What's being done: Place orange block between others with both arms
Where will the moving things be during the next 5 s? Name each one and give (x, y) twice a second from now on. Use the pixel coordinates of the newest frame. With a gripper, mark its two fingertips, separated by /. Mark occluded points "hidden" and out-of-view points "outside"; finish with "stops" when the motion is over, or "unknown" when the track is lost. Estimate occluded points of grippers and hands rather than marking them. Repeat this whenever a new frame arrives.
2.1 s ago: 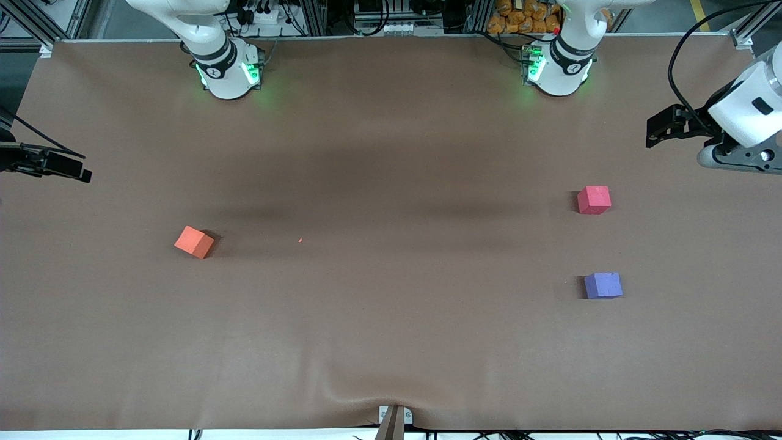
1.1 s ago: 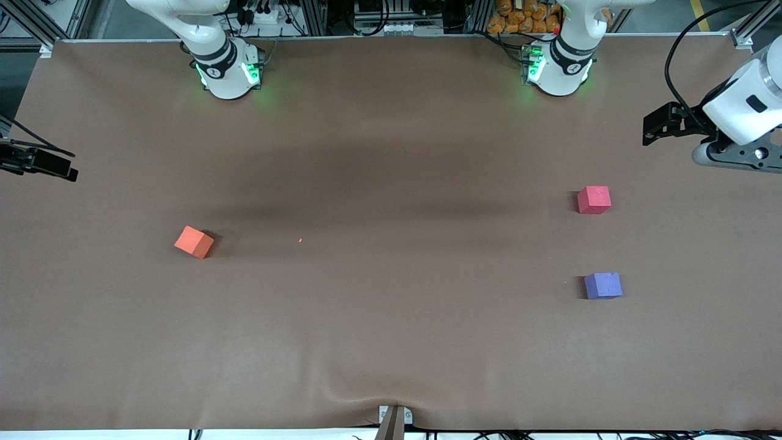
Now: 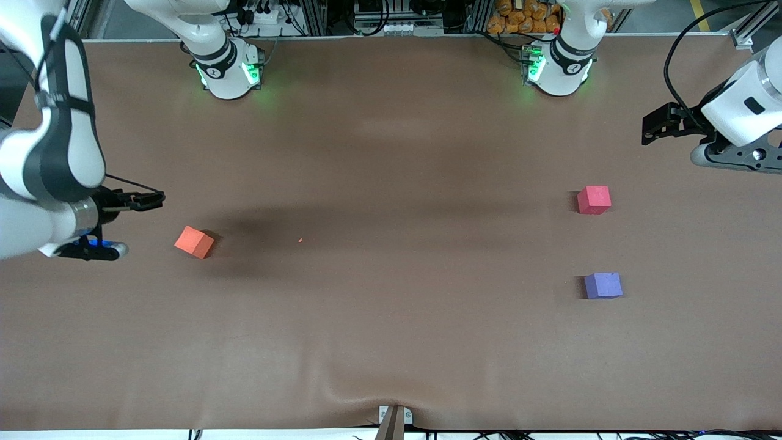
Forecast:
orange block: (194, 242) (194, 242) (194, 242) (194, 242) (194, 242) (194, 242) (196, 243) (208, 250) (229, 256) (257, 247) (308, 236)
robot's left gripper: (645, 141)/(698, 147) (645, 141)/(697, 147) (645, 141)/(697, 147) (644, 141)/(697, 147) (643, 142)/(695, 148) (642, 144)/(694, 150) (640, 147)/(691, 153) (639, 149)/(689, 155) (637, 153)/(687, 158) (635, 158)/(684, 163) (632, 162)/(681, 166)
robot's right gripper: (124, 193)/(162, 195) (147, 200)/(181, 203) (156, 224)/(188, 228) (167, 231)/(196, 242) (168, 234)/(197, 246) (174, 234)/(202, 245) (183, 235)/(203, 243) (198, 245)/(212, 252) (218, 251)/(231, 258) (245, 241)/(259, 247) (303, 229)/(319, 235)

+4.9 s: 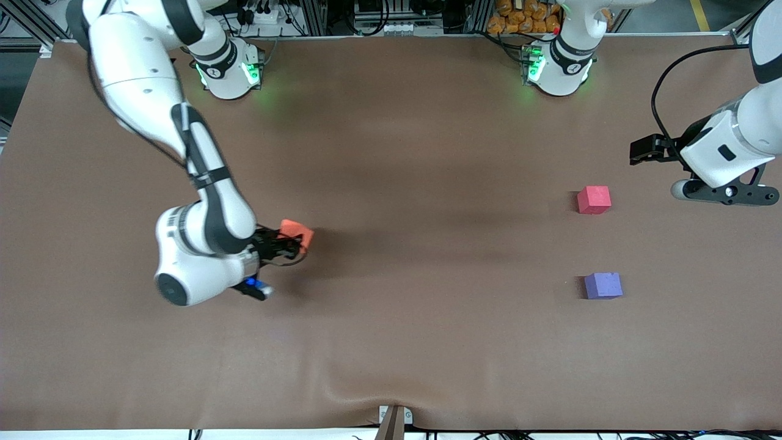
orange block: (295, 237) (352, 233) (396, 226) (431, 219) (456, 211) (461, 207) (464, 209) (467, 213) stops
robot's left gripper: (633, 161)/(682, 165) (631, 165)/(679, 168) (625, 173)/(672, 175) (612, 196)/(657, 195) (586, 222)/(629, 216) (549, 238)/(588, 228) (537, 242)/(574, 229) (522, 241)/(558, 228) (513, 243)/(547, 228) (497, 243)/(527, 225) (473, 237)/(499, 218)
robot's right gripper: (287, 231)/(303, 236) (344, 225)/(360, 233) (397, 217)/(411, 226) (430, 214)/(442, 225) (451, 201)/(462, 212) (456, 197)/(467, 210) (462, 198)/(472, 212) (465, 198)/(476, 214) (456, 211)/(469, 232) (405, 228)/(422, 254) (316, 241)/(339, 264)

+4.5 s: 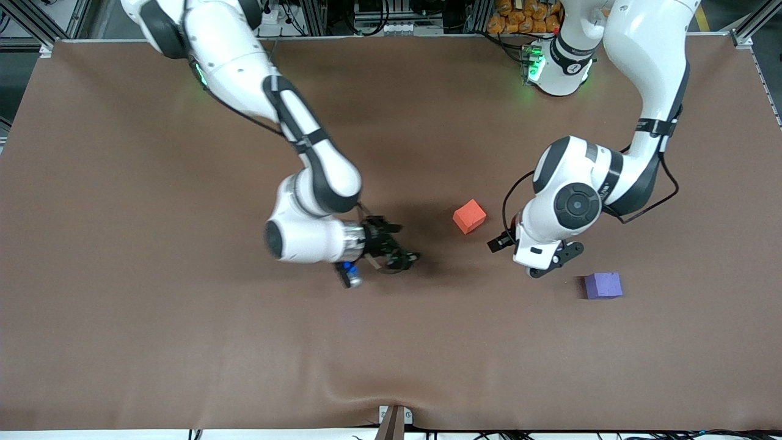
orange block: (469, 216) (469, 216) (469, 216) (469, 217) (469, 219) (499, 232) (531, 246) (562, 248) (590, 245) (594, 241) (596, 239)
robot's left gripper: (497, 243)/(527, 225) (473, 237)/(499, 218) (463, 230)/(488, 210) (462, 225)/(486, 206) (459, 223)/(483, 205) (469, 227)/(481, 214) (524, 255)/(537, 242) (563, 255)/(579, 246) (585, 246)/(604, 244) (588, 241)/(607, 240) (587, 239)/(606, 238)
robot's right gripper: (404, 229)/(421, 254) (315, 241)/(339, 264) (229, 249)/(258, 266) (152, 246)/(186, 255) (124, 243)/(164, 248) (76, 219)/(120, 222) (60, 200)/(106, 201) (87, 193)/(132, 192) (95, 197)/(137, 196) (85, 195)/(128, 197) (77, 193)/(122, 196)

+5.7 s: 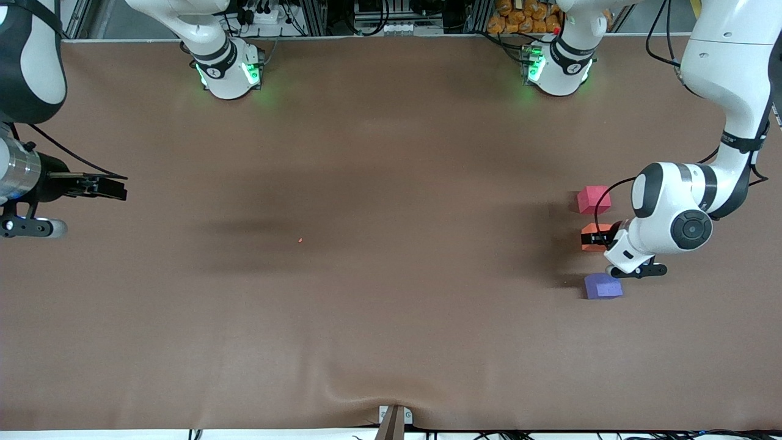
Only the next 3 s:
robot's left gripper: (587, 240)/(617, 238) (606, 241)/(644, 238) (656, 191)/(705, 189) (680, 136)/(734, 138) (676, 125)/(730, 129) stops
robot's right gripper: (79, 193)/(124, 195) (83, 198)/(128, 200) (85, 201)/(130, 203) (88, 197)/(131, 198) (66, 195)/(110, 199) (54, 194)/(99, 198) (54, 194)/(100, 198)

